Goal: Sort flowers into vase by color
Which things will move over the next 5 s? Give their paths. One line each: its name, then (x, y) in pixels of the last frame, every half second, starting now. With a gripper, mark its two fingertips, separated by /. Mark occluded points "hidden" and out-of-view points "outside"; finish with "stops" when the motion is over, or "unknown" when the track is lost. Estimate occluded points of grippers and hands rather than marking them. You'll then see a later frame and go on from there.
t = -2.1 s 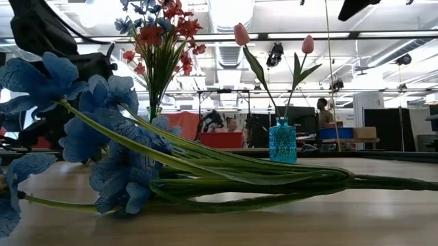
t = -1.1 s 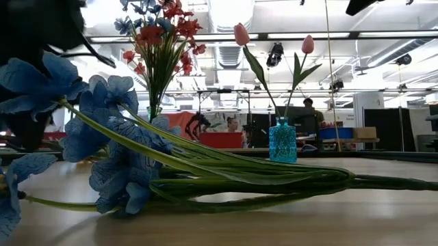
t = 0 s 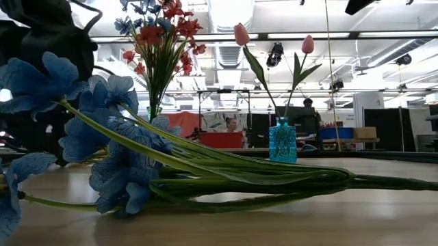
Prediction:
yellow flower bunch: (82, 159) (101, 123) (123, 75) hidden hidden (200, 5) (214, 4) (269, 6) (276, 21) (283, 36) (285, 50)
robot's left gripper: (47, 162)/(63, 166) (36, 148)/(37, 148) outside outside outside outside outside (172, 19)/(171, 0) (154, 31)/(148, 15) (149, 47)/(147, 35) (149, 47)/(148, 35)
robot's right gripper: outside/(351, 11) outside/(350, 11) (354, 3)/(322, 42) outside outside outside outside (262, 0)/(262, 0) (278, 34)/(278, 34) (280, 50)/(280, 50) (276, 50)/(276, 50)

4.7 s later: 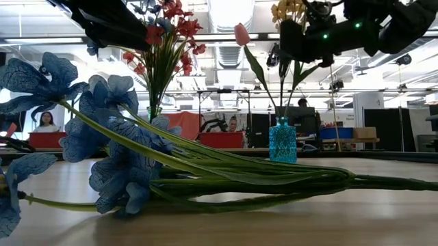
yellow flower bunch: (286, 42) (284, 55) (283, 68) (280, 76) (277, 77) stops
robot's left gripper: (149, 47)/(148, 35) (149, 47)/(148, 35) (149, 47)/(148, 35) (149, 48)/(148, 35) (149, 48)/(148, 34) (149, 51)/(149, 36) (148, 62)/(148, 47) (129, 57)/(122, 31) (47, 49)/outside outside (23, 62)/outside
robot's right gripper: (277, 54)/(277, 54) (275, 57)/(276, 57) (274, 58)/(277, 59) (269, 75)/(281, 78) (270, 71)/(287, 76) (285, 62)/(301, 73) (298, 62)/(311, 83) (375, 50)/(390, 102) outside (431, 60)/(378, 106) (340, 119)/(292, 136)

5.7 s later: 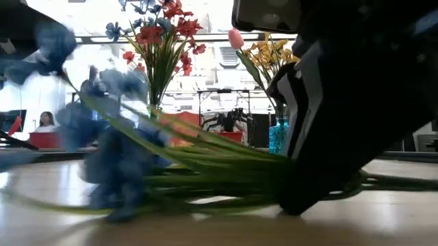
blue flower bunch: (152, 149) (209, 84) (266, 19) (262, 5) (266, 8) hidden hidden hidden hidden hidden hidden
robot's left gripper: (61, 27)/outside outside outside outside outside outside outside outside outside outside outside
robot's right gripper: (288, 211)/(286, 209) outside outside outside outside outside outside outside outside outside outside/(209, 0)

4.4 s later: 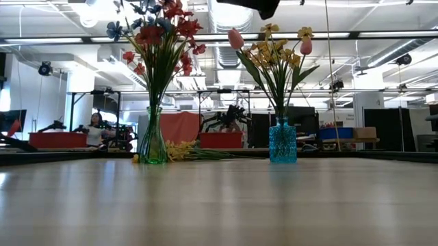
blue flower bunch: hidden hidden (82, 29) (82, 23) (82, 16) (90, 10) (94, 10) (113, 18) (125, 24) (131, 27) (135, 34)
robot's left gripper: outside outside (97, 42)/(97, 42) (95, 28)/(95, 28) (92, 16)/(92, 16) outside outside (124, 17)/(124, 17) (135, 17)/(135, 17) (140, 26)/(140, 26) (146, 34)/(146, 34)
robot's right gripper: outside outside/(209, 1) outside outside outside outside outside stops

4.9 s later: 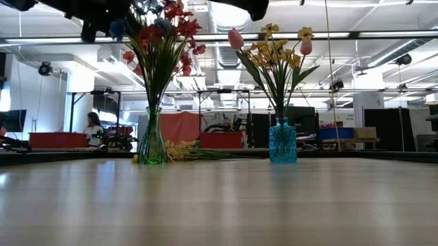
blue flower bunch: (133, 33) (140, 41) (146, 50) (152, 58) (151, 60) (151, 61) (149, 61) stops
green glass vase: (153, 138) (151, 138) (149, 138) (146, 138) (147, 138) (148, 138) (148, 138) (147, 138) (146, 138) stops
robot's left gripper: (144, 32)/(144, 32) (150, 42)/(150, 42) (154, 51)/(154, 51) (157, 61)/(157, 61) (157, 64)/(157, 64) (154, 64)/(161, 62) (151, 60)/(161, 57) (146, 51)/(156, 48) (141, 50)/(153, 46) (138, 57)/(151, 52) (133, 49)/(143, 43)
robot's right gripper: outside outside outside outside outside/(205, 0) outside/(205, 1) outside/(212, 16) outside/(213, 22) stops

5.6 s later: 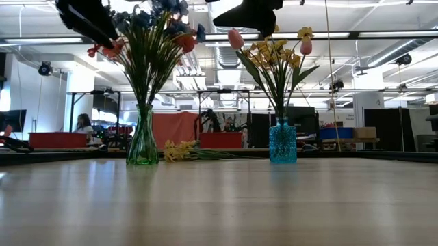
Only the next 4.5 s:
robot's left gripper: (114, 48)/(119, 40) (95, 37)/(96, 30) (85, 26)/(84, 15) (83, 21)/(92, 9) (84, 32)/(97, 21) (82, 48)/(96, 41) (74, 72)/(90, 66) (51, 80)/(67, 72) (59, 82)/(75, 74) (65, 89)/(76, 81)
robot's right gripper: (205, 1)/(213, 23) (205, 1)/(213, 23) outside/(231, 3) outside (236, 42)/(241, 41) (271, 83)/(277, 85) (271, 97)/(274, 103) (263, 61)/(265, 63) (250, 7)/(251, 9) outside

